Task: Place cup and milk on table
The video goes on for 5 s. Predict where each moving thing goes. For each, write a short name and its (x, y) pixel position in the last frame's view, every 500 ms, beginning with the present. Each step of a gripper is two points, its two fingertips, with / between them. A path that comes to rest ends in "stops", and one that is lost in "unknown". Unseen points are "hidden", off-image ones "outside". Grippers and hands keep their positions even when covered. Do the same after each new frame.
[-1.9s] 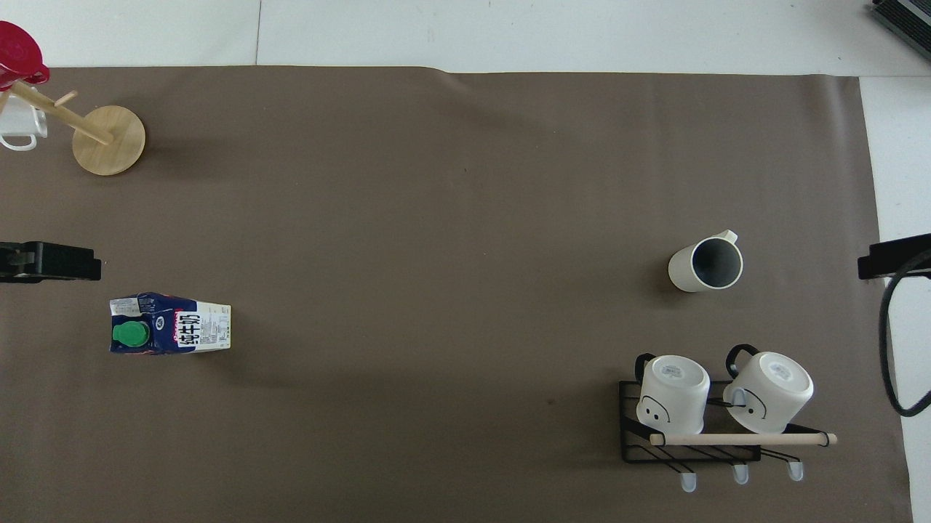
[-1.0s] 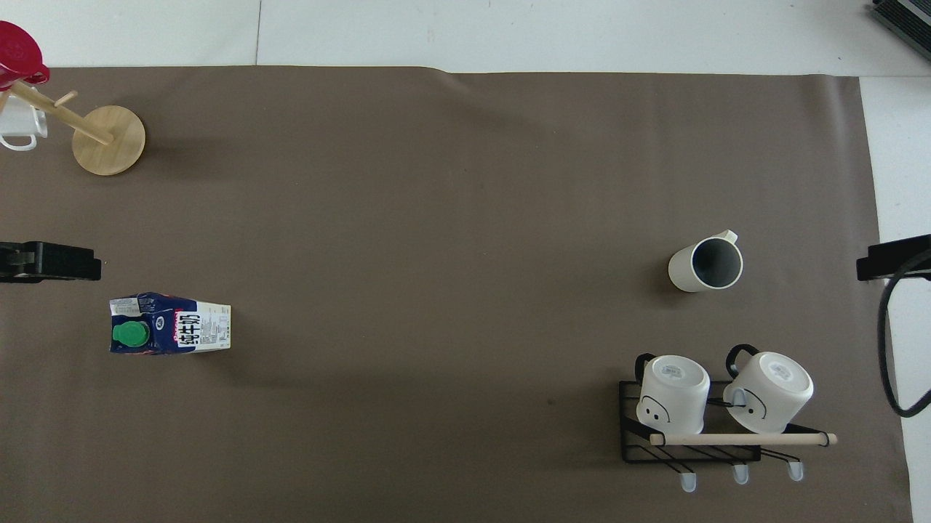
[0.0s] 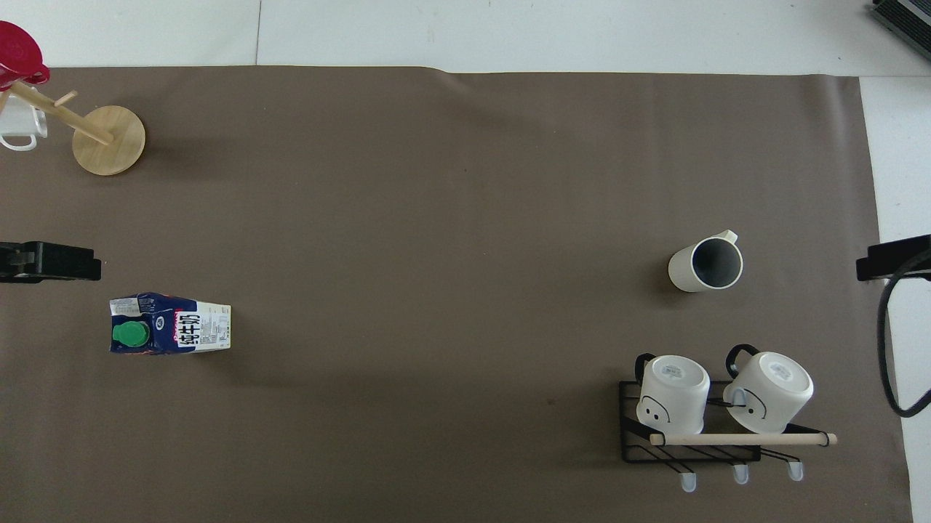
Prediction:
robot's right gripper: outside/(866, 269) outside/(867, 269) outside/(867, 269) outside/(857, 267) (897, 261)/(814, 257) (809, 258)/(739, 257) (745, 255)/(686, 254) (722, 263)/(668, 262) (713, 263)/(661, 262) (712, 259)/(661, 257) (701, 255)/(665, 252)

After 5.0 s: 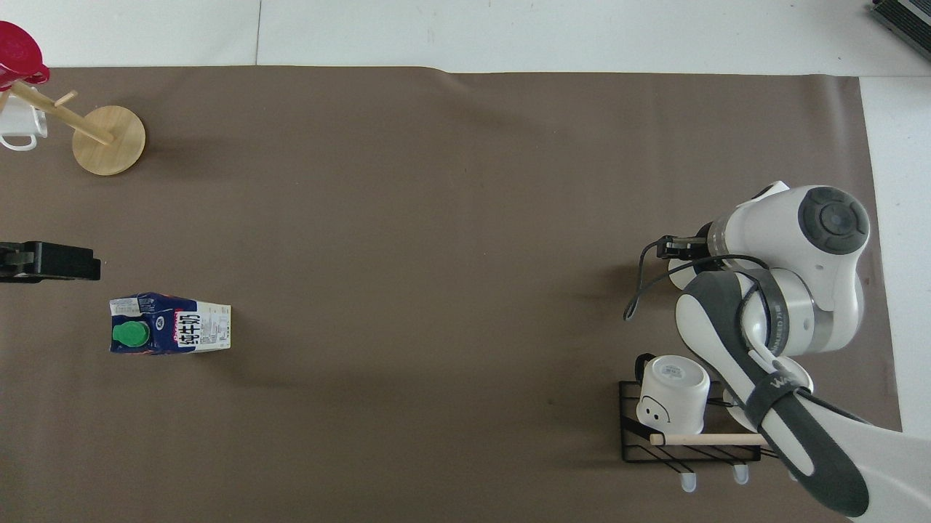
white cup with dark inside: (707, 263) (708, 257) (686, 244) (641, 241) (579, 255) hidden hidden hidden hidden hidden hidden
robot's left gripper: (88, 268)/outside (88, 268)/outside (86, 268)/outside (86, 268)/outside (87, 268)/outside (89, 272)/(1, 276) (90, 273)/(2, 277) (92, 280)/(4, 284) (96, 287)/(8, 291) (98, 290)/(10, 293) (123, 291)/(42, 293)
robot's right gripper: (702, 255)/(665, 252) (684, 252)/(681, 252) (679, 228)/(677, 227) (627, 223)/(624, 222) (560, 238)/(558, 237) (503, 267)/(500, 265) (490, 268)/(488, 266) (477, 273)/(475, 272) (470, 281)/(468, 279) (472, 282)/(466, 278) (491, 291)/(450, 263)

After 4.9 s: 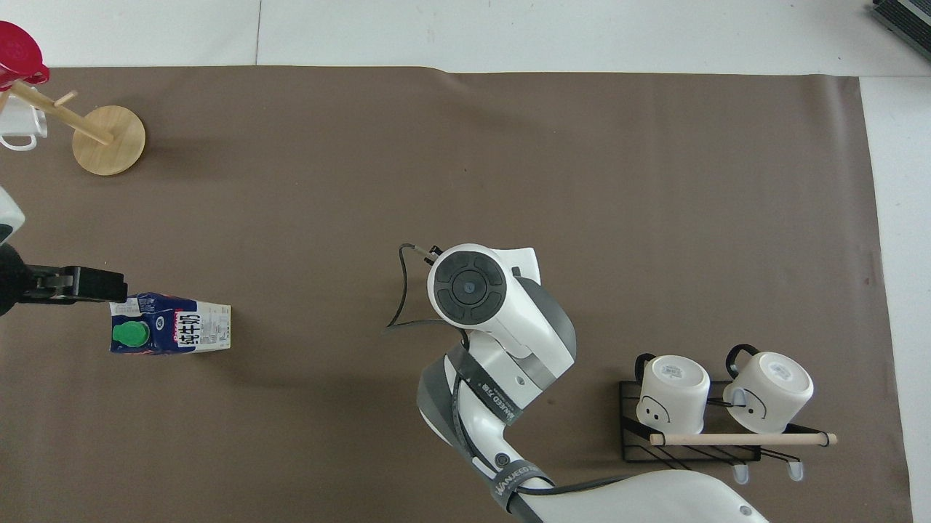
blue and white milk carton: (170, 324) (170, 324) (170, 324) (170, 324) (170, 324) (170, 324) (169, 324) (172, 321) (204, 315) (276, 305) (335, 295)
robot's left gripper: (117, 290)/(34, 293) (150, 310)/(77, 310) (162, 323)/(93, 320) (173, 324)/(107, 321) (166, 327)/(101, 324) (166, 327)/(105, 324) (161, 326)/(119, 323) (158, 325)/(122, 323) (189, 314)/(152, 315) (262, 300)/(226, 303) (349, 295)/(314, 300)
robot's right gripper: (487, 291)/(453, 267) (505, 272)/(455, 244) (566, 266)/(505, 248) (626, 272)/(560, 269) (723, 262)/(654, 260) (782, 269)/(712, 261) (837, 264)/(766, 255) (875, 247)/(797, 237) outside/(848, 257) outside/(879, 274) outside/(862, 267)

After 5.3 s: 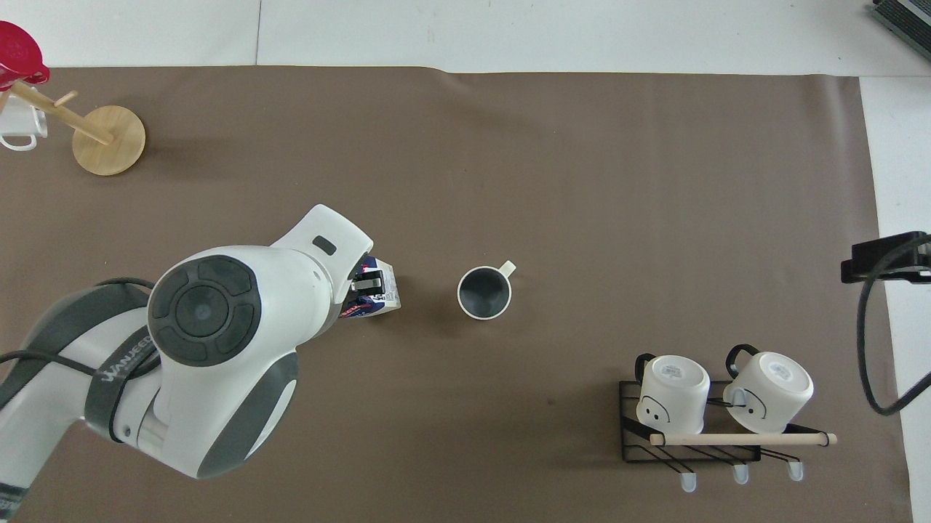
blue and white milk carton: (362, 288) (394, 282) (404, 280) stops
robot's left gripper: (359, 281)/(325, 287) (406, 283)/(373, 289) (408, 278)/(372, 285) (423, 279)/(362, 290) (417, 271)/(351, 286) (318, 248)/(242, 255) (204, 230)/(123, 233) (173, 242)/(89, 245) (163, 254)/(78, 255) (151, 254)/(65, 253) (150, 253)/(63, 252)

